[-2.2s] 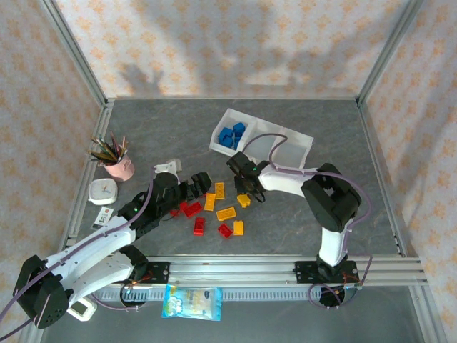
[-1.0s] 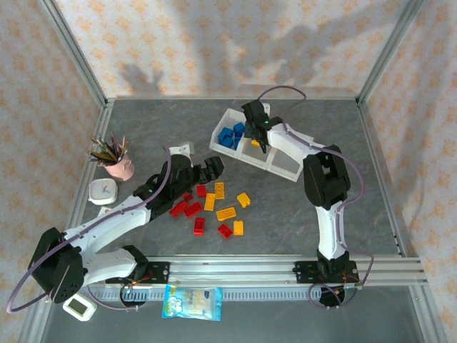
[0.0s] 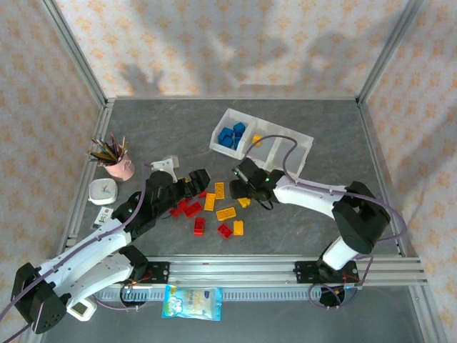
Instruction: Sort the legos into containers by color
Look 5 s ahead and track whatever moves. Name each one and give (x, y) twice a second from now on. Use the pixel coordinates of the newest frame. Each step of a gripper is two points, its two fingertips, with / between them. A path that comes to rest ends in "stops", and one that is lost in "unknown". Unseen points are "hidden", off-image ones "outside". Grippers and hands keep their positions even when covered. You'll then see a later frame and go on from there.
small yellow brick: (243, 200) hidden hidden hidden hidden hidden (261, 156) stops
long yellow brick: (219, 191) (219, 191) (219, 191) (219, 191) (219, 191) (219, 191) (219, 191) (220, 191) (223, 189) (228, 184) hidden
robot's left gripper: (186, 178)/(206, 172) (184, 185)/(203, 178) (184, 185)/(203, 178) (189, 179)/(210, 172) (198, 169)/(218, 163) (191, 164)/(212, 158) (176, 177)/(197, 170) (172, 182)/(192, 174) (172, 183)/(192, 176) (178, 184)/(198, 177) (189, 175)/(209, 168)
robot's right gripper: (236, 189)/(256, 186) (239, 201)/(256, 197) (242, 197)/(250, 195) (250, 158)/(257, 159) (259, 134)/(268, 136) (247, 141)/(263, 141) (219, 179)/(238, 176) (215, 187)/(232, 185) (219, 186)/(228, 185) (227, 172)/(234, 172) (250, 136)/(257, 137)

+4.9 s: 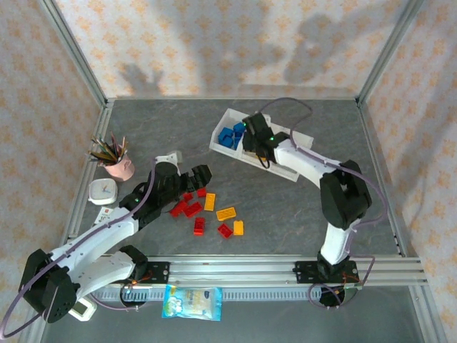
robot's left gripper: (187, 176)/(208, 169) (190, 172)/(210, 166) (188, 170)/(208, 164) (173, 180)/(193, 173) (166, 186)/(187, 178) (165, 188)/(186, 179) (165, 188)/(186, 179) (166, 189)/(187, 180) (176, 184)/(197, 175) (195, 172)/(215, 166) (200, 165)/(220, 159)
robot's right gripper: (249, 141)/(255, 142) (247, 133)/(258, 135) (241, 145)/(255, 146) (213, 182)/(230, 180) (206, 201)/(223, 198) (204, 201)/(221, 198) (211, 200)/(225, 198) (215, 199)/(222, 198) (226, 179)/(232, 179) (253, 139)/(260, 140) (253, 128)/(265, 130)

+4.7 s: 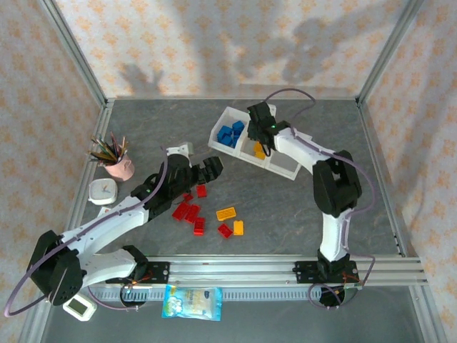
long yellow brick: (226, 214) (226, 214) (226, 214) (226, 214) (226, 214) hidden hidden hidden hidden (256, 139) hidden
robot's left gripper: (198, 168)/(219, 161) (200, 165)/(220, 158) (187, 169)/(208, 163) (174, 182)/(194, 175) (167, 188)/(188, 180) (167, 189)/(187, 180) (169, 189)/(190, 180) (185, 171)/(206, 165) (198, 159)/(219, 154) (197, 156)/(217, 151) (182, 167)/(202, 162)
robot's right gripper: (255, 130)/(262, 131) (251, 131)/(265, 133) (235, 156)/(252, 155) (219, 198)/(238, 191) (216, 215)/(239, 208) (222, 214)/(239, 209) (224, 206)/(239, 203) (248, 150)/(262, 152) (258, 128)/(275, 131) (251, 130)/(273, 132) (231, 169)/(254, 167)

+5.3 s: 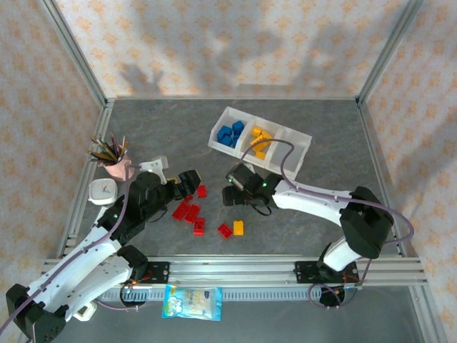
small yellow brick: (239, 228) (239, 228) (239, 228) hidden hidden hidden hidden (254, 136) stops
small red brick: (225, 231) (217, 236) (210, 242) (206, 247) stops
robot's left gripper: (176, 179)/(196, 173) (175, 189)/(196, 182) (175, 189)/(195, 182) (176, 186)/(196, 179) (185, 168)/(206, 161) (185, 158)/(206, 150) (184, 158)/(204, 151) (168, 174)/(188, 165) (159, 189)/(179, 178) (154, 196)/(174, 184) (152, 199)/(172, 187)
robot's right gripper: (229, 196)/(251, 193) (229, 223)/(247, 221) (237, 225)/(248, 225) (240, 205)/(248, 205) (254, 138)/(261, 139) (256, 119)/(267, 121) (247, 126)/(263, 127) (226, 175)/(244, 170) (210, 221)/(227, 209) (199, 251)/(213, 233) (202, 251)/(215, 234)

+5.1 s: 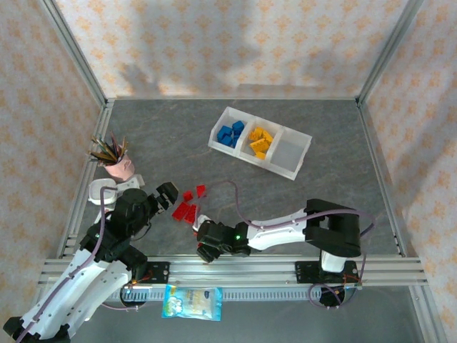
small red brick: (206, 247) hidden hidden hidden (286, 148) hidden (286, 148) stops
robot's left gripper: (153, 199)/(172, 187) (153, 200)/(173, 187) (163, 191)/(183, 180) (189, 176)/(211, 170) (200, 163)/(222, 158) (194, 159)/(216, 155) (167, 171)/(190, 164) (157, 183)/(178, 174) (156, 183)/(178, 174) (156, 184)/(178, 174) (173, 180)/(194, 172)
robot's right gripper: (202, 249)/(214, 233) (206, 239)/(211, 234) (219, 206)/(225, 203) (274, 158)/(280, 160) (285, 141)/(296, 144) (260, 141)/(278, 143) (216, 176)/(238, 170) (198, 194)/(218, 186) (195, 187)/(206, 183) (202, 187)/(209, 185) (235, 160)/(242, 159)

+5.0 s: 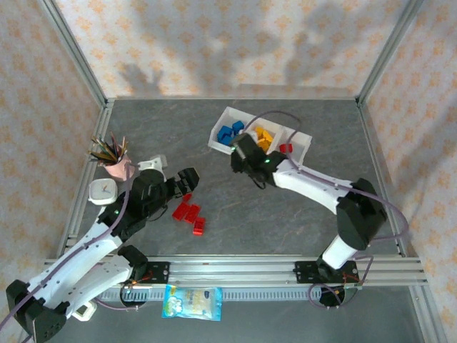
robot's left gripper: (173, 180)/(194, 172) (198, 170)/(219, 165) (202, 164)/(223, 160) (186, 164)/(207, 159) (157, 179)/(179, 170) (145, 189)/(166, 177) (143, 192)/(164, 180) (145, 192)/(166, 181) (164, 184)/(187, 175) (191, 169)/(214, 164) (194, 166)/(215, 160)
robot's right gripper: (236, 159)/(243, 159) (288, 141)/(294, 143) (285, 137)/(299, 142) (240, 146)/(259, 146) (194, 177)/(214, 171) (178, 196)/(197, 187) (180, 196)/(192, 188) (186, 191)/(192, 187) (219, 161)/(227, 160) (276, 142)/(283, 144) (283, 143)/(294, 147)

